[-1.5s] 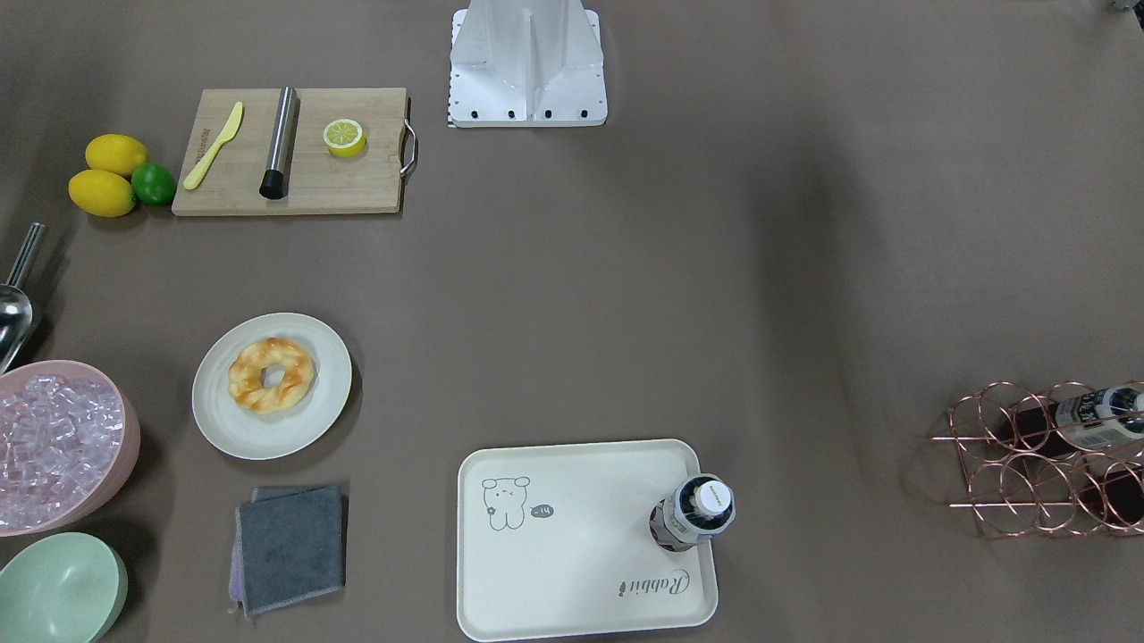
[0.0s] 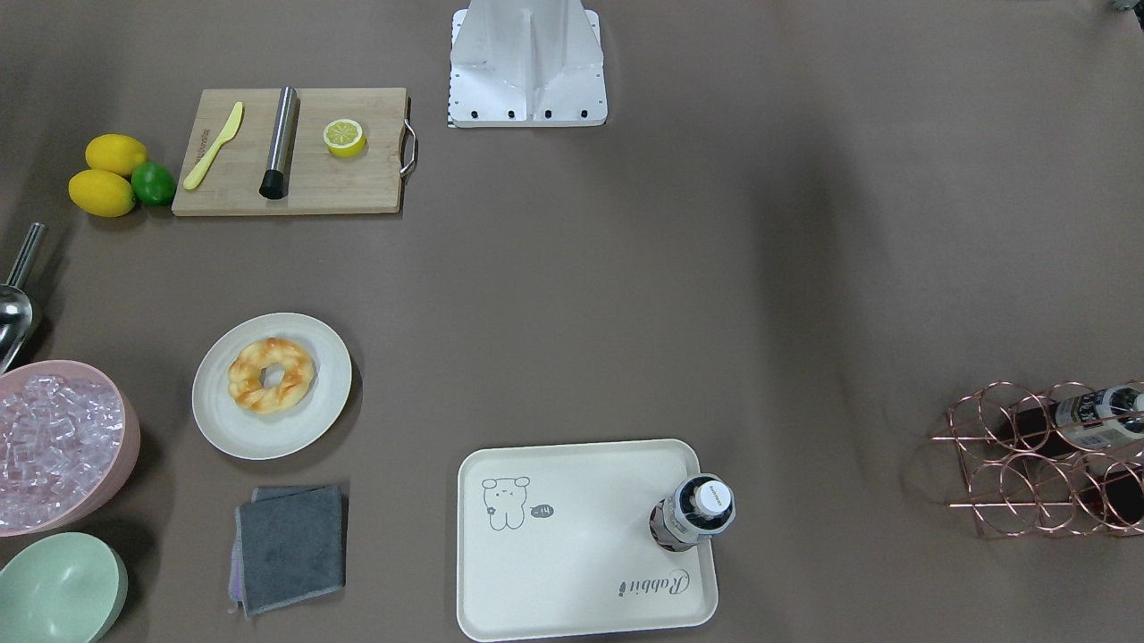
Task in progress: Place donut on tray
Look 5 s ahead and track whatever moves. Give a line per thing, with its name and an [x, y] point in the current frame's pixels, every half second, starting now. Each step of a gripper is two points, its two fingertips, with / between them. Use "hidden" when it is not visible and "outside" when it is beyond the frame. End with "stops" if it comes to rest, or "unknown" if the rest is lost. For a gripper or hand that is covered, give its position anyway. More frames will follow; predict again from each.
white plate with donut: [272, 386] [272, 386] [272, 386] [272, 386] [272, 386] [272, 386] [272, 386] [272, 386] [272, 386] [272, 386] [303, 408]
black robot gripper: outside outside outside [150, 291]/[143, 300] [176, 304]/[169, 313] [222, 326]/[215, 335] [241, 339]/[234, 348] [233, 343]/[226, 351] [229, 348]/[224, 355] [226, 352]/[222, 358] [249, 375]/[245, 380]

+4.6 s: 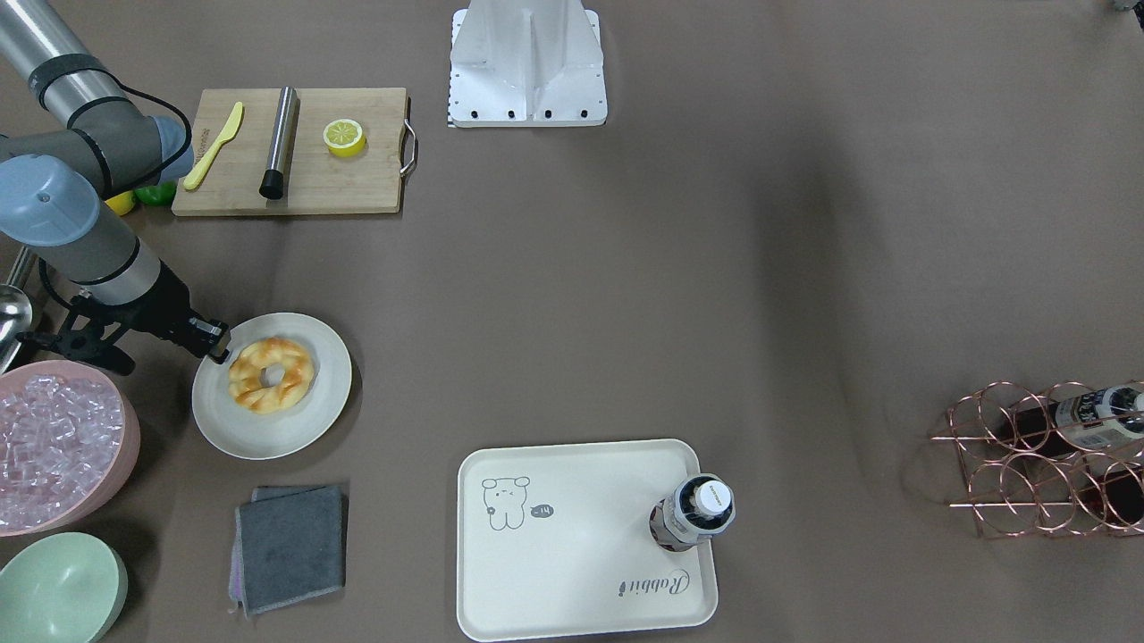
white plate with donut: [272, 386] [313, 415] [354, 445] [398, 474] [471, 504] [544, 533] [549, 534] stops
black robot gripper: [225, 354]/[222, 359] [257, 381]/[253, 387] [289, 409]/[284, 414] [326, 437]/[321, 442] [411, 466]/[405, 472] [495, 496]/[490, 501] [499, 500]/[491, 506] [502, 503]/[490, 510] [504, 505]/[490, 514] outside outside

